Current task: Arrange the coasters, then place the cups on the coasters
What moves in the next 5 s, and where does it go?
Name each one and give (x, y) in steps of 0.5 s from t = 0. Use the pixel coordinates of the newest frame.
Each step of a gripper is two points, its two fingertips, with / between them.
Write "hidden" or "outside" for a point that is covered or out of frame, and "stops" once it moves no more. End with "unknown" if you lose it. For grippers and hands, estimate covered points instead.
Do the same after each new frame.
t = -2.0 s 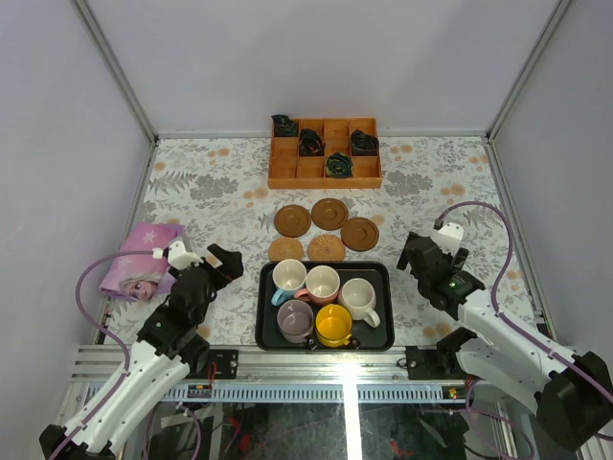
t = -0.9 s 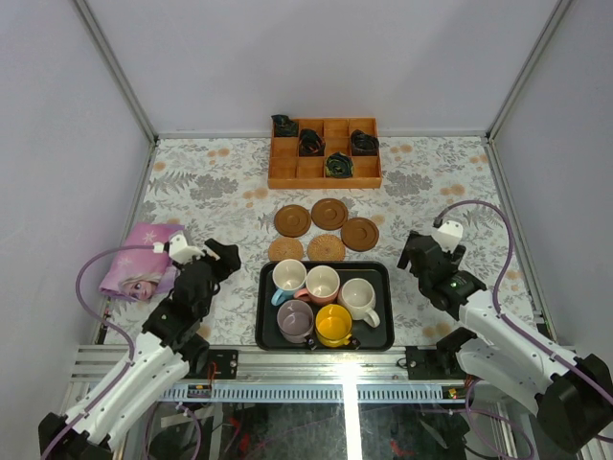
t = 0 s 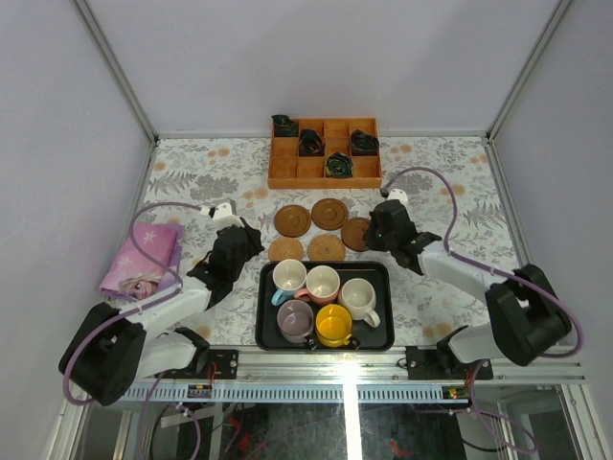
light woven coaster: (285, 250) (285, 250) (283, 250) (268, 247) (250, 241) (243, 230) (242, 229) stops
light woven coaster: (326, 249) (326, 249) (327, 249) (336, 246) (359, 246) (387, 249) stops
dark wooden coaster: (359, 234) (359, 234) (359, 234) hidden hidden (387, 215) (387, 215) (387, 215) (387, 215) (382, 214) (363, 214)
robot's left gripper: (258, 231)/(258, 231) (275, 238)/(275, 238) (283, 244)/(283, 244) (270, 244)/(270, 244) (241, 239)/(241, 239) (236, 227)/(236, 227) (240, 206)/(240, 206) (256, 210)/(256, 210) (250, 219)/(250, 219) (243, 228)/(243, 228) (241, 225)/(241, 225)
robot's right gripper: (365, 236)/(365, 236) (334, 246)/(334, 246) (330, 247)/(330, 247) (344, 243)/(344, 243) (375, 239)/(375, 239) (396, 239)/(396, 239) (394, 217)/(394, 217) (383, 210)/(383, 210) (384, 208)/(384, 208) (372, 208)/(372, 208) (350, 215)/(350, 215)

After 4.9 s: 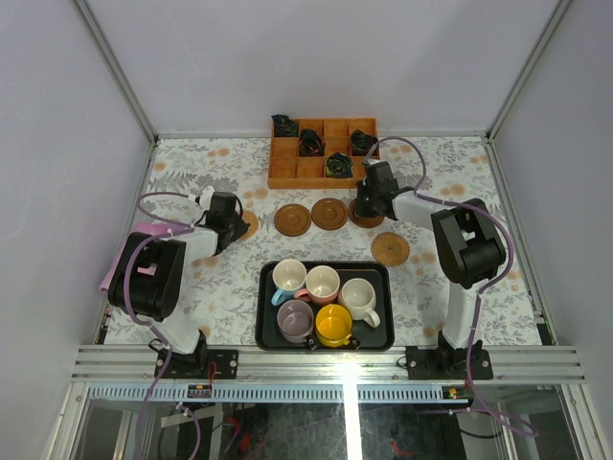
light woven coaster: (390, 249) (390, 249) (390, 249) (389, 247) (391, 234) (394, 225) (397, 217) stops
dark wooden coaster: (292, 220) (281, 220) stops
dark wooden coaster: (329, 214) (318, 214) stops
dark wooden coaster: (366, 213) (355, 218) stops
robot's left gripper: (242, 225)/(242, 225) (242, 224)/(242, 224) (240, 224)/(240, 224) (238, 225)/(238, 225) (239, 226)/(239, 226) (241, 218)/(241, 218) (237, 217)/(237, 217) (236, 219)/(236, 219) (237, 202)/(237, 202) (269, 216)/(269, 216) (286, 215)/(286, 215)
robot's right gripper: (354, 213)/(354, 213) (346, 225)/(346, 225) (363, 212)/(363, 212) (392, 243)/(392, 243) (395, 227)/(395, 227) (399, 218)/(399, 218) (397, 213)/(397, 213) (396, 212)/(396, 212) (393, 194)/(393, 194) (370, 212)/(370, 212) (356, 211)/(356, 211)

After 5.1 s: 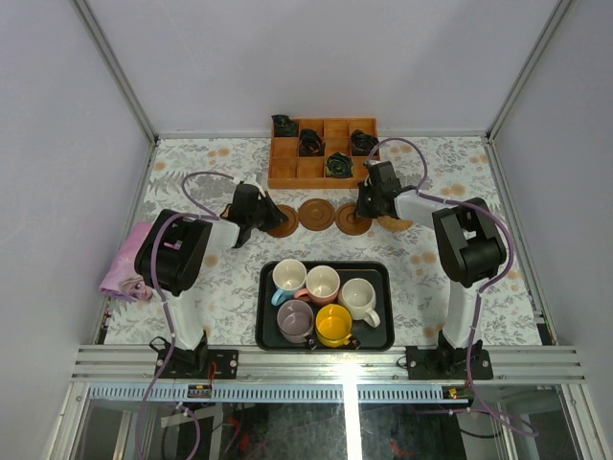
robot's left gripper: (286, 216)/(286, 216) (278, 216)/(278, 216) (271, 214)/(271, 214) (263, 212)/(263, 212) (261, 210)/(261, 210) (257, 209)/(257, 209) (256, 208)/(256, 208) (256, 208)/(256, 208) (254, 208)/(254, 208) (255, 203)/(255, 203) (246, 195)/(246, 195)
robot's right gripper: (355, 214)/(355, 214) (357, 219)/(357, 219) (360, 219)/(360, 219) (347, 205)/(347, 205) (328, 210)/(328, 210) (318, 219)/(318, 219) (318, 223)/(318, 223) (319, 227)/(319, 227) (321, 231)/(321, 231) (319, 212)/(319, 212) (361, 192)/(370, 192)

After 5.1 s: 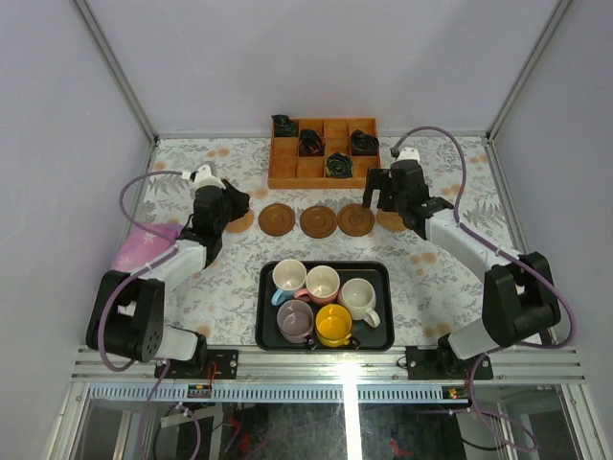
robot's left gripper: (243, 195)/(245, 194) (248, 183)/(263, 179) (254, 183)/(254, 183) (272, 195)/(272, 195) (302, 230)/(302, 230) (308, 246)/(308, 246) (312, 242)/(312, 242) (314, 239)/(314, 239) (314, 235)/(314, 235) (315, 235)/(315, 235) (315, 220)/(315, 220)
robot's right gripper: (365, 195)/(395, 197) (385, 203)/(409, 207) (388, 188)/(388, 188) (369, 187)/(369, 187) (372, 206)/(372, 206) (375, 210)/(375, 210) stops

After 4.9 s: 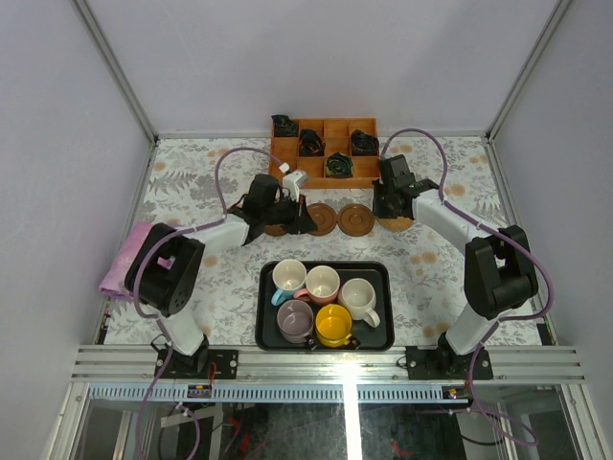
robot's left gripper: (316, 225)/(316, 225) (266, 184)/(266, 184) (254, 189)/(254, 189) (250, 191)/(250, 191) (250, 192)/(250, 192) (252, 196)/(252, 196) (253, 198)/(253, 198) (252, 197)/(252, 197) (246, 190)/(250, 189) (234, 204)/(257, 199) (234, 204)/(258, 198)
robot's right gripper: (377, 215)/(377, 215) (366, 214)/(366, 214) (361, 217)/(361, 217) (358, 217)/(358, 217) (358, 221)/(358, 221) (360, 220)/(360, 220) (363, 219)/(363, 219) (360, 211)/(360, 211) (357, 192)/(369, 193) (361, 229)/(382, 227) (381, 288)/(409, 286)

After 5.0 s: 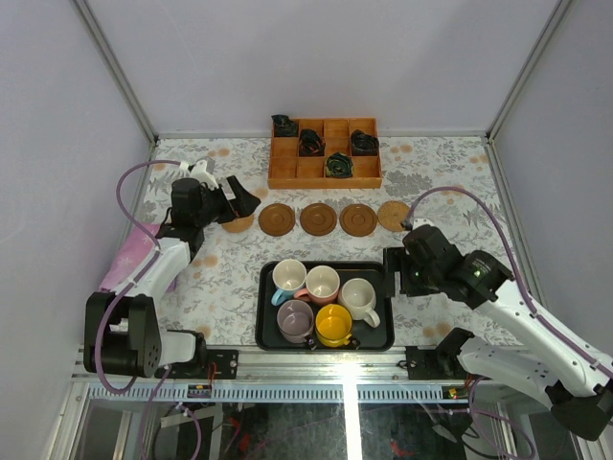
robot's left gripper: (234, 204)/(258, 198) (233, 206)/(257, 199) (236, 214)/(262, 208) (242, 226)/(269, 222) (241, 233)/(268, 228) (245, 262)/(270, 257) (246, 266)/(271, 261) (254, 277)/(278, 273) (254, 286)/(277, 280) stops
robot's right gripper: (381, 287)/(408, 285) (383, 307)/(408, 305) (374, 292)/(398, 288) (367, 297)/(385, 292) (357, 315)/(374, 307) (354, 332)/(371, 321) (348, 334)/(365, 323) (340, 336)/(356, 324) (336, 336)/(351, 325) (340, 345)/(359, 331) (340, 349)/(356, 335)

